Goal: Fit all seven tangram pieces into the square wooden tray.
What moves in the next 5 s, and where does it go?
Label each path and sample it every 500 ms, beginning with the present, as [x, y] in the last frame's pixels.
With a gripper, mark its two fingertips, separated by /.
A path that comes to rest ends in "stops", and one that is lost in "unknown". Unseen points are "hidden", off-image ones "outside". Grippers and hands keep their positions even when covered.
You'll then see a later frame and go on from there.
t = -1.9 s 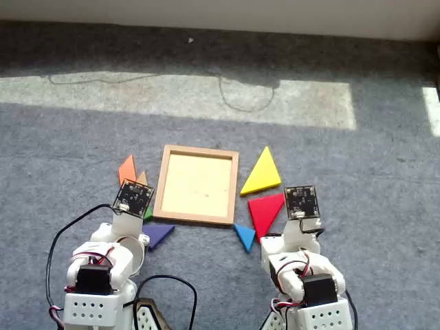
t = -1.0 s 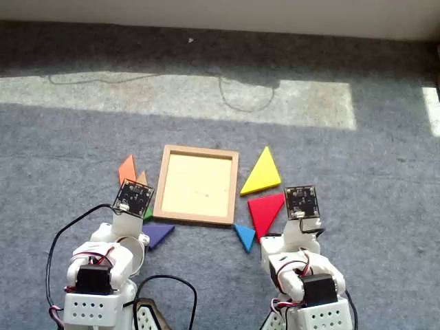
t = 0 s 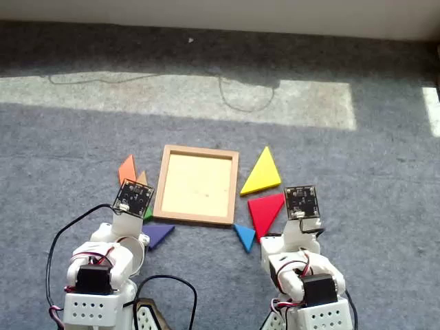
large yellow triangle: [262, 173] [262, 173] [262, 173] [262, 173] [262, 173] [262, 173] [262, 173] [262, 173] [263, 173] [266, 167] [270, 152]
left gripper: [122, 234]/[129, 235] [122, 234]/[129, 235] [117, 232]/[124, 233] [112, 229]/[119, 231] stops
right gripper: [275, 236]/[282, 236] [275, 236]/[282, 236] [282, 218]/[289, 218] [289, 200]/[296, 201] [269, 192]/[286, 192] [257, 174]/[282, 180] [252, 170]/[280, 178] [252, 172]/[279, 179] [253, 172]/[277, 178] [257, 165]/[278, 172] [262, 150]/[282, 156]

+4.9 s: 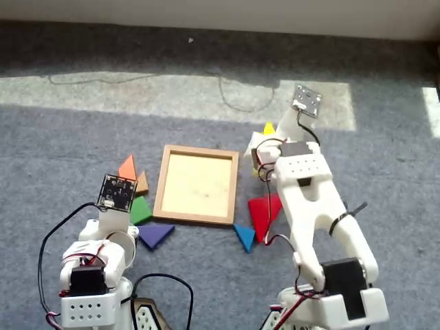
large yellow triangle: [271, 153] [268, 151] [266, 148] [265, 151] [265, 153] [264, 152] [265, 152] [265, 152] [268, 153] [275, 159] [279, 160]
right gripper: [262, 150]/[282, 157] [261, 153]/[281, 153] [260, 155]/[280, 149] [258, 160]/[276, 147] [256, 163]/[273, 145] [255, 162]/[274, 144] [257, 162]/[275, 144] [257, 162]/[276, 144] [261, 160]/[284, 141] [264, 161]/[293, 143] [265, 156]/[299, 139]

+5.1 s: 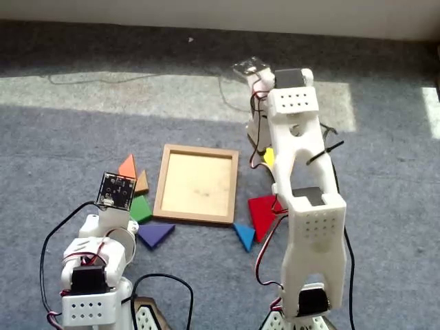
large yellow triangle: [279, 160] [279, 161] [278, 163] [273, 164] [262, 161] [256, 159] [256, 159] [256, 159] [256, 157] [256, 153] [256, 145]
left gripper: [111, 224]/[118, 225] [111, 224]/[118, 225] [111, 224]/[118, 225] [110, 224]/[117, 225] [104, 223]/[111, 224] stops
right gripper: [265, 154]/[300, 138] [266, 167]/[300, 152] [266, 171]/[298, 157] [264, 169]/[294, 157] [252, 169]/[286, 155] [245, 168]/[281, 155] [244, 165]/[280, 156] [244, 163]/[280, 156] [243, 161]/[277, 155] [241, 159]/[272, 153] [246, 153]/[268, 146]

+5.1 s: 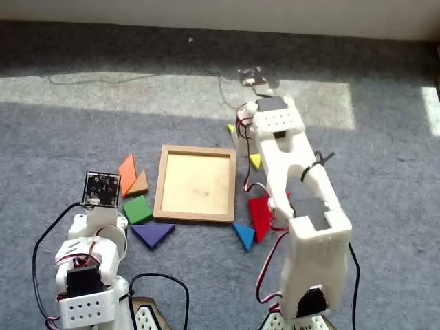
large yellow triangle: [256, 144] [256, 144] [257, 146] [257, 148] [259, 153] [262, 164] [266, 179] [269, 202] [268, 216] stops
large red triangle: [265, 212] [265, 212] [265, 212] [265, 212] [265, 212] [266, 215] [267, 222] [272, 237] [276, 249] stops
small blue triangle: [245, 236] [245, 236] [245, 236] [245, 236] [245, 235] [245, 235] [245, 235] [243, 238] [239, 244] stops
right gripper: [247, 152]/[267, 145] [249, 153]/[271, 145] [241, 141]/[274, 131] [239, 148]/[271, 134] [243, 156]/[271, 141] [248, 158]/[273, 145] [255, 164]/[280, 152] [261, 178]/[286, 167] [265, 188]/[291, 179] [265, 187]/[293, 185] [257, 194]/[288, 195]

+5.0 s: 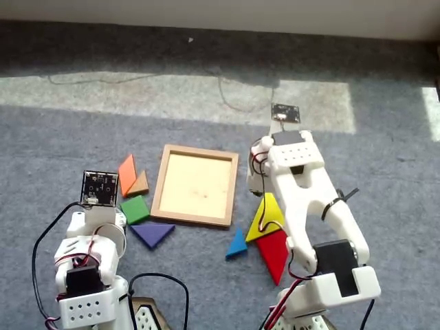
right gripper: [257, 194]/[288, 195] [248, 210]/[283, 208] [250, 212]/[284, 210] [251, 215]/[286, 212] [252, 216]/[287, 214] [251, 215]/[286, 221] [253, 222]/[288, 228] [254, 219]/[290, 223] [255, 216]/[291, 215] stops

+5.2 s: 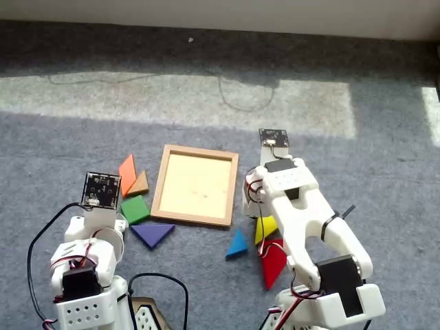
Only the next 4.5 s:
right gripper: [256, 217]/[292, 214] [255, 212]/[294, 208] [253, 210]/[295, 207] [253, 215]/[297, 215] [254, 223]/[300, 223] [256, 220]/[301, 218] [257, 220]/[301, 216] [258, 225]/[297, 216] [259, 222]/[291, 212] [259, 214]/[286, 204]

